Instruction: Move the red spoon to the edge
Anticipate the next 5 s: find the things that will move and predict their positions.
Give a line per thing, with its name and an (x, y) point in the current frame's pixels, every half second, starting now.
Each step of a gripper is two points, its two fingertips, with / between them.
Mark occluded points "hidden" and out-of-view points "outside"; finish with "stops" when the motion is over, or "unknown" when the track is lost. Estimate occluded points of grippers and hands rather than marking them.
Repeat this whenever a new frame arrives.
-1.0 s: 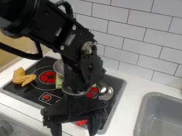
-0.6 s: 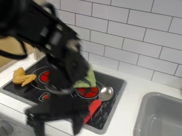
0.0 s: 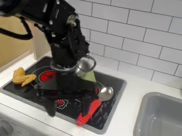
red-handled metal spoon: (95, 106) (95, 106) (95, 106) (92, 105) (88, 104) (84, 99) (75, 86) (52, 86) (45, 93) (38, 101) (34, 107)
black robot gripper: (52, 116)/(85, 116) (67, 111)/(99, 114) (73, 114)/(100, 118) (76, 112)/(97, 115) (79, 109)/(95, 112) (77, 104)/(92, 107) (68, 94)/(84, 89) (50, 95)/(59, 86) (44, 101)/(52, 93) (39, 108)/(45, 99) (36, 107)/(45, 96)

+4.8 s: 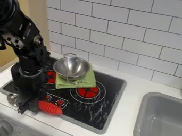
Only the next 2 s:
red-handled metal spoon: (34, 105) (34, 109) (34, 113) stops
black robot gripper: (35, 112)/(41, 103) (38, 99)/(52, 87) (40, 85)/(64, 72) (51, 76)/(76, 70) (62, 66)/(88, 69)

